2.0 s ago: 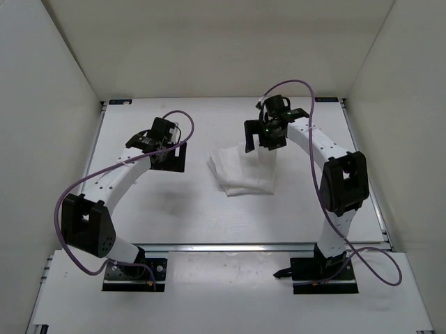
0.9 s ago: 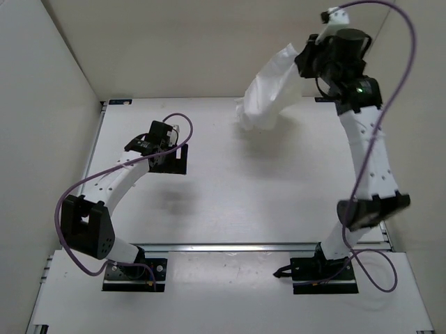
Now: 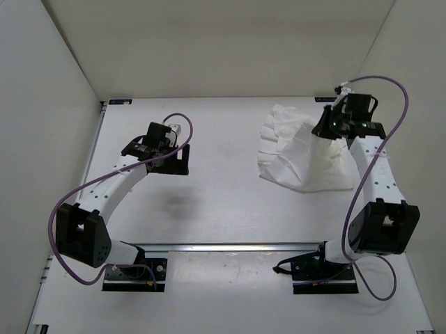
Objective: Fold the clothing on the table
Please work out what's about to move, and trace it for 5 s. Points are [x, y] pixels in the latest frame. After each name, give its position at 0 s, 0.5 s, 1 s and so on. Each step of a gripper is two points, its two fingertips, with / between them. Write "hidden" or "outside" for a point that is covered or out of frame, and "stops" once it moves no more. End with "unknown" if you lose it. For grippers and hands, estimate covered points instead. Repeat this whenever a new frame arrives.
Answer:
white pleated skirt: [302, 152] [279, 111] [271, 165] [271, 172] [270, 172] [270, 172] [270, 172] [270, 172] [269, 170] [265, 164] [255, 143]
robot's left gripper: [165, 171]/[188, 173] [166, 168]/[189, 170] [169, 169]/[192, 171] [171, 171]/[194, 174] [174, 174]/[196, 176] [175, 177]/[197, 179] [174, 179]/[196, 181] [174, 179]/[196, 181] [174, 179]/[195, 181] [173, 179]/[195, 180] [188, 179]/[208, 178]
robot's right gripper: [313, 130]/[313, 130] [295, 54]/[295, 54] [330, 93]/[330, 93] [320, 117]/[320, 117] [293, 149]/[312, 151] [277, 199]/[292, 203] [276, 208]/[292, 213] [280, 210]/[296, 215] [286, 212]/[291, 213] [287, 209]/[287, 209] [278, 145]/[278, 145]

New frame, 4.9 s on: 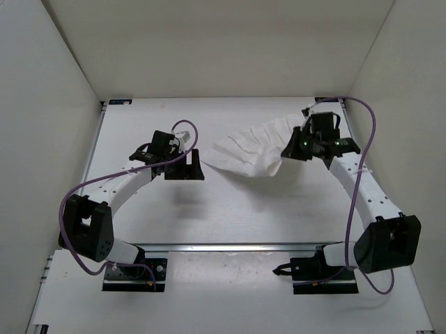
white pleated skirt: [258, 148] [243, 124] [232, 146] [225, 156] [220, 155] [215, 155] [214, 153] [214, 151] [215, 151] [215, 151] [217, 147]
robot's left gripper: [184, 178]/[204, 178] [197, 171]/[213, 167] [189, 167]/[205, 163] [196, 172]/[214, 171] [190, 183]/[210, 184] [195, 187]/[215, 189] [198, 183]/[215, 186] [203, 177]/[203, 177] [203, 173]/[203, 173] stops
robot's right gripper: [282, 154]/[282, 154] [247, 90]/[247, 90] [251, 116]/[251, 116] [225, 183]/[225, 183] [221, 165]/[225, 164] [228, 168]/[233, 167] [226, 165]/[230, 164] [230, 174]/[236, 172] [241, 180]/[250, 178] [235, 175]/[246, 172] [254, 173]/[254, 173]

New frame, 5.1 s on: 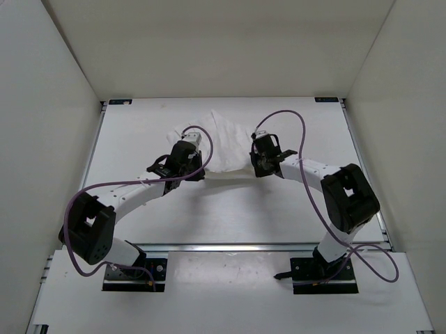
white pleated skirt: [217, 146] [235, 153] [232, 154] [229, 154] [229, 154] [232, 151] [241, 130] [236, 114] [223, 136] [210, 159] [203, 171]
robot's left gripper: [204, 172]/[204, 172] [208, 177]/[209, 177] [202, 178]/[222, 188] [212, 178]/[229, 195] [216, 172]/[232, 187] [226, 174]/[226, 174] [215, 94]/[215, 94] [188, 146]/[188, 146] [181, 172]/[181, 172] [188, 161]/[188, 161] [179, 165]/[179, 165]
robot's right gripper: [258, 172]/[258, 172] [270, 178]/[270, 178] [260, 184]/[260, 184] [256, 179]/[256, 179] [255, 178]/[255, 178] [261, 174]/[261, 174] [286, 96]/[286, 96] [284, 146]/[284, 146] [268, 165]/[272, 164] [225, 183]/[233, 180] [214, 181]/[218, 179]

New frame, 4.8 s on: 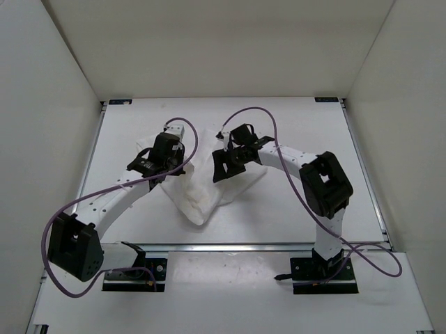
white pleated skirt: [201, 173] [205, 166] [212, 163] [220, 163] [223, 162] [223, 160] [224, 149] [235, 157] stops
robot's left gripper: [181, 166]/[181, 166] [179, 166]/[179, 166] [192, 168]/[192, 168] [198, 191]/[198, 191] [201, 188]/[201, 188] [202, 185]/[202, 185] [200, 183]/[200, 183] [203, 185]/[203, 185] [203, 189]/[203, 189] stops
robot's right gripper: [214, 181]/[223, 178] [219, 178]/[219, 178] [257, 136]/[257, 136] [248, 175]/[255, 174] [238, 197]/[246, 194] [236, 194]/[241, 191] [260, 167]/[260, 167] [266, 191]/[274, 191] [263, 183]/[275, 182] [255, 184]/[267, 181] [259, 178]/[266, 175]

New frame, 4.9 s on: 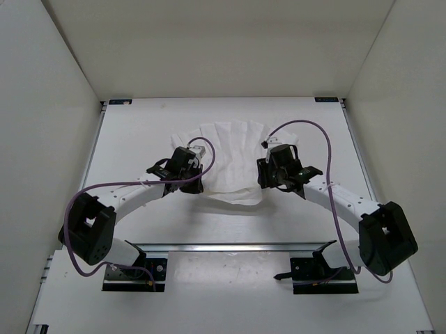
white pleated skirt: [236, 159] [236, 160] [235, 160] [235, 159] [236, 158] [237, 157] [244, 125] [231, 102] [232, 165] [236, 154] [241, 79]
robot's left gripper: [203, 190]/[203, 190] [202, 191]/[202, 191] [203, 191]/[203, 191] [201, 193]/[201, 193] [201, 194]/[201, 194] [201, 194]/[201, 194] [203, 108]/[203, 108] [194, 110]/[194, 110] [187, 184]/[187, 184] [197, 166]/[197, 166] [190, 71]/[190, 71]
robot's right gripper: [259, 180]/[265, 178] [250, 180]/[259, 175] [245, 192]/[254, 184] [259, 182]/[265, 179] [267, 177]/[276, 174] [275, 182]/[275, 182] [279, 106]/[279, 106] [290, 110]/[290, 110] [272, 179]/[272, 179] [274, 170]/[274, 170] [296, 71]/[296, 71]

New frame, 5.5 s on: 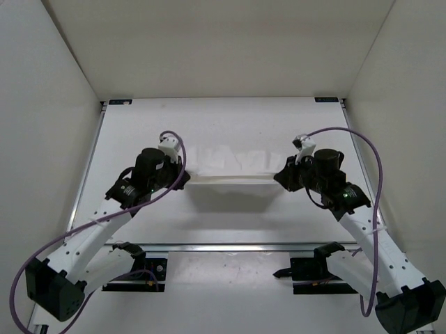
white pleated skirt: [232, 170] [229, 205] [241, 84] [233, 178] [226, 202] [238, 123] [237, 151] [231, 188] [229, 186] [230, 173] [232, 172]
robot's left gripper: [188, 175]/[188, 175] [189, 182]/[189, 182] [189, 80]/[189, 80] [188, 180]/[188, 180] [189, 192]/[189, 192] [197, 102]/[197, 102] [190, 157]/[190, 157] [188, 191]/[188, 191] [191, 173]/[191, 173] [174, 157]/[195, 154] [187, 143]/[187, 143]
robot's right gripper: [276, 175]/[276, 175] [270, 180]/[270, 180] [292, 79]/[292, 79] [275, 187]/[275, 187] [269, 194]/[269, 194] [285, 106]/[285, 106] [279, 158]/[279, 158] [269, 188]/[269, 188] [268, 174]/[268, 174] [268, 151]/[281, 151] [268, 150]/[268, 150]

